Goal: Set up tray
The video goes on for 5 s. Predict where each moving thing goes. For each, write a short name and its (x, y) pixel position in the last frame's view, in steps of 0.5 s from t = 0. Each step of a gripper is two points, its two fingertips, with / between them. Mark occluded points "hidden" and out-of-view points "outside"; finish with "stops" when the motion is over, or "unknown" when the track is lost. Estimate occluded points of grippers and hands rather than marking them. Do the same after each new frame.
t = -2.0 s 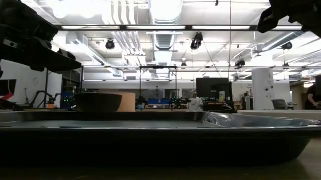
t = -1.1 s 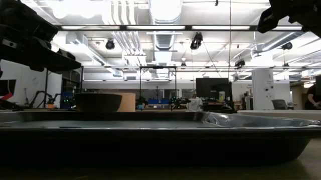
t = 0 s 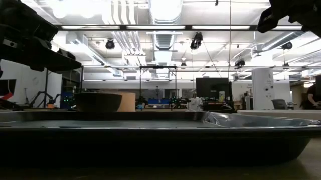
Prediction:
robot's left gripper: (78, 68)/(70, 66) (77, 68)/(70, 65) (77, 68)/(70, 65) (85, 37)/(79, 34) outside outside (121, 14)/(124, 12) (119, 37)/(122, 37) (114, 50)/(118, 49) (110, 62)/(114, 62) (117, 71)/(121, 72)

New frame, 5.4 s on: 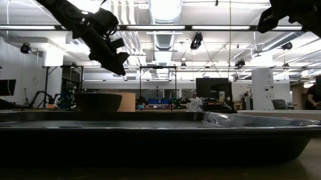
peach mug: (123, 105) (123, 105) (123, 105) (123, 105) (123, 105) (123, 104) (121, 101) (120, 98) (118, 77) (102, 65) (77, 75)
robot's left gripper: (118, 72)/(121, 73) (118, 72)/(121, 73) (116, 73)/(121, 75) (117, 69)/(124, 71) (124, 75)/(130, 77) (124, 90)/(129, 94) (122, 94)/(125, 97) (123, 91)/(123, 91) (124, 65)/(124, 65) (107, 47)/(107, 47) (73, 59)/(73, 59)

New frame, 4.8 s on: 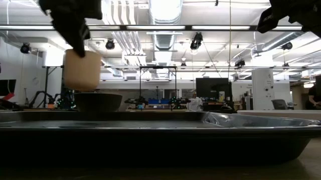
peach mug: (82, 71) (69, 81) (56, 92) (48, 99) stops
robot's left gripper: (85, 55)/(85, 55) (56, 73)/(56, 73) (54, 80)/(54, 80) (51, 84)/(51, 83) (51, 84)/(50, 84) (51, 84)/(50, 84) (52, 85)/(49, 84) (54, 83)/(48, 81) (83, 45)/(80, 40) (94, 66)/(95, 65) (99, 89)/(99, 91)

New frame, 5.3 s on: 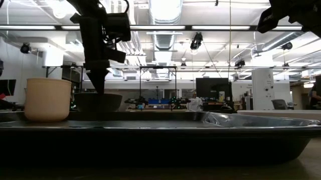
dark bowl: (98, 104) (98, 104) (98, 104) (99, 103) (102, 100) (105, 98) (103, 102) (103, 105) stops
robot's left gripper: (101, 90)/(101, 92) (102, 93)/(101, 96) (104, 95)/(104, 97) (100, 99)/(100, 99) (105, 93)/(105, 93) (105, 93)/(105, 93) (104, 93)/(104, 93) (106, 86)/(106, 87) (107, 62)/(107, 62) (111, 52)/(111, 51) (95, 33)/(92, 29)

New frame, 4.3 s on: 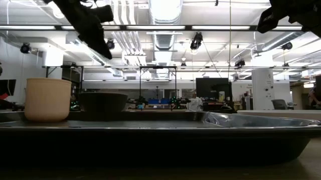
robot's left gripper: (110, 55)/(110, 55) (100, 42)/(98, 39) (94, 33)/(90, 29) (91, 31)/(87, 26) (84, 31)/(79, 27) (82, 30)/(77, 25) (84, 34)/(78, 30) (83, 35)/(78, 31) stops
robot's right gripper: outside outside outside outside/(250, 3) (259, 14)/(257, 18) (256, 34)/(255, 36) (256, 53)/(253, 55) (267, 80)/(258, 81) (279, 95)/(270, 97) (275, 106)/(269, 107) (273, 117)/(268, 118)

